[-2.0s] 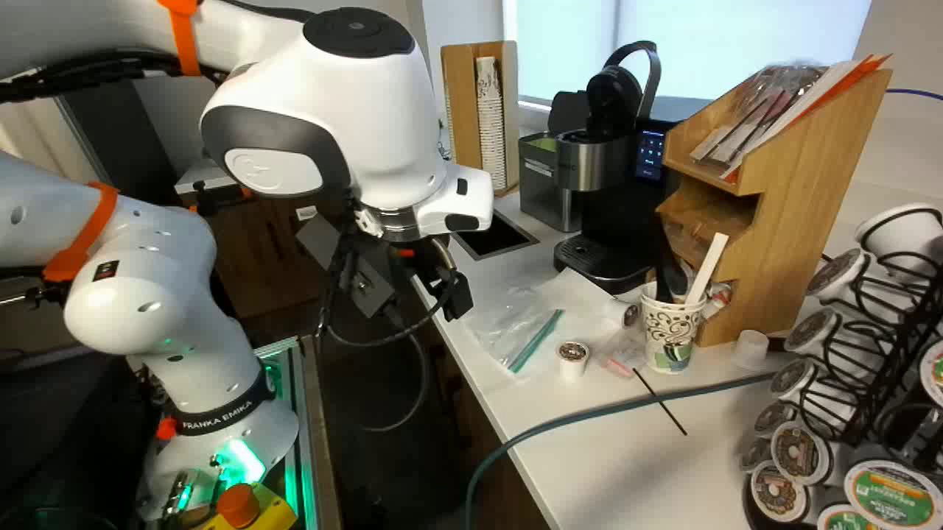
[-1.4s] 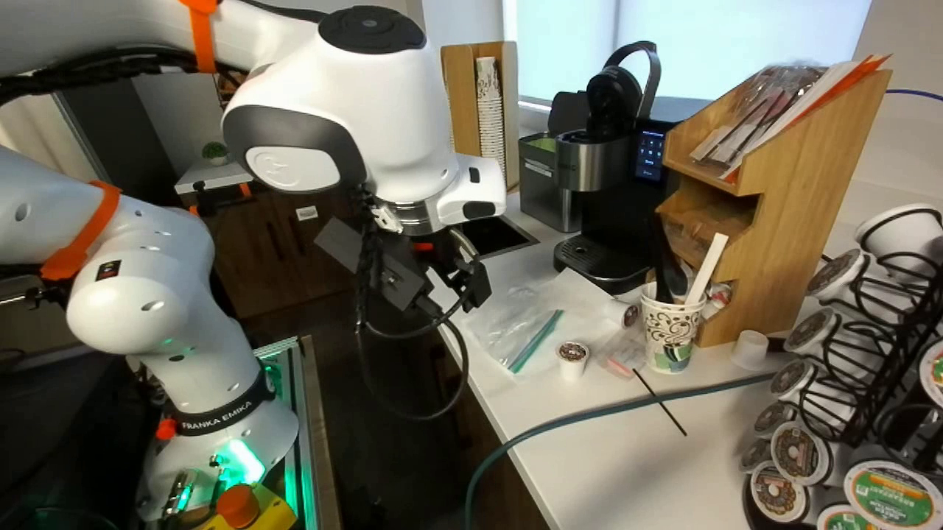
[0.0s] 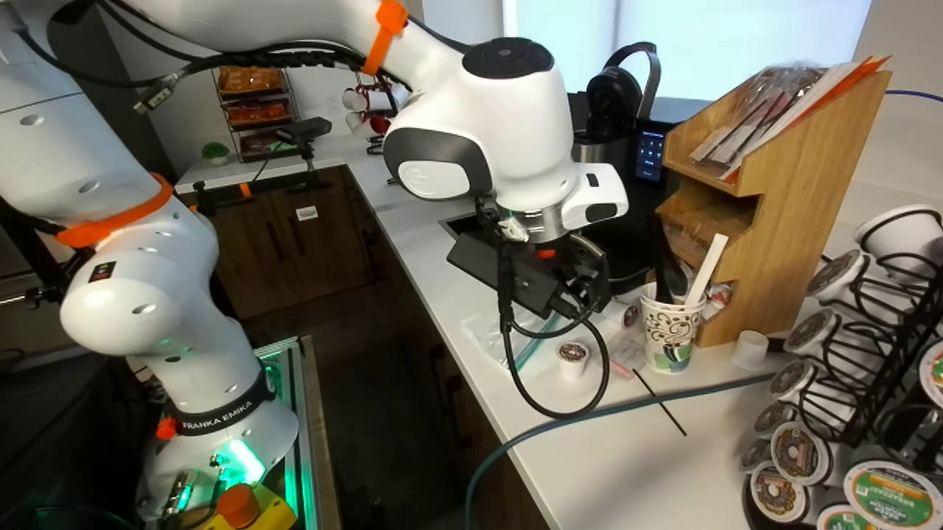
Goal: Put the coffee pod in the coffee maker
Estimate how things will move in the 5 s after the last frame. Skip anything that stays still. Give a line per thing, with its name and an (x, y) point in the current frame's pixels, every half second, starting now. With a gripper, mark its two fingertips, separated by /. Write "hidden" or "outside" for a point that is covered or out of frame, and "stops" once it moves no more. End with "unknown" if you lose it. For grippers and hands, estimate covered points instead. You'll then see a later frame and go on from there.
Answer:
white coffee pod: (573, 359) (573, 359) (573, 359) (573, 359) (573, 359) (574, 360) (575, 348) (571, 254) (560, 185) (563, 120) (568, 98)
gripper: (587, 315)/(538, 288) (607, 357)/(562, 327) (597, 351)/(555, 321) (588, 369)/(549, 338) (591, 363)/(559, 336) (589, 369)/(560, 344) (595, 361)/(572, 343) (587, 254)/(561, 248) (569, 150)/(542, 154) (577, 120)/(550, 127) (583, 85)/(555, 95)

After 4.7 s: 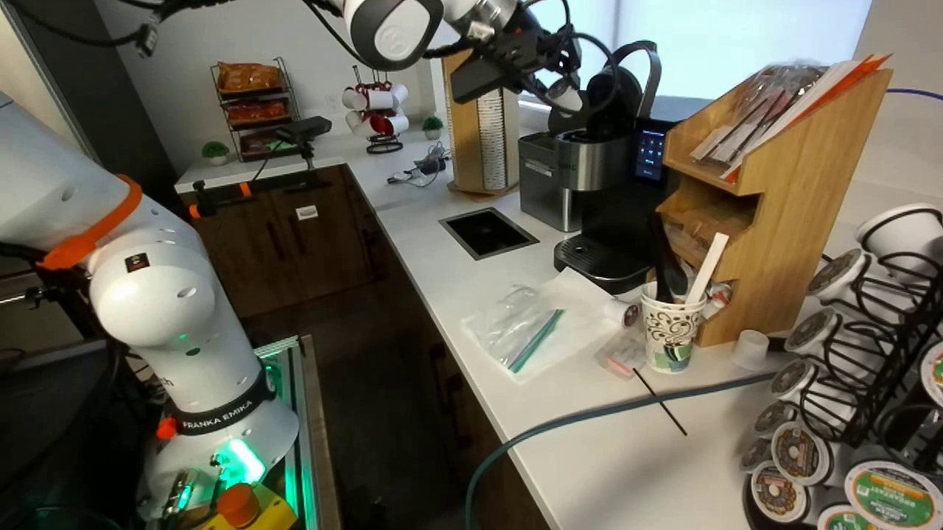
white coffee pod: (566, 99) (569, 97) (572, 96) (581, 105) (589, 114) (589, 121) (585, 127) stops
gripper: (577, 87)/(550, 98) (589, 82)/(560, 91) (585, 86)/(558, 94) (600, 94)/(574, 101) (606, 107)/(581, 113) (596, 117)/(571, 122) (596, 119)/(565, 124) (602, 117)/(558, 125) (607, 102)/(564, 110) (591, 93)/(552, 97) (604, 108)/(570, 108)

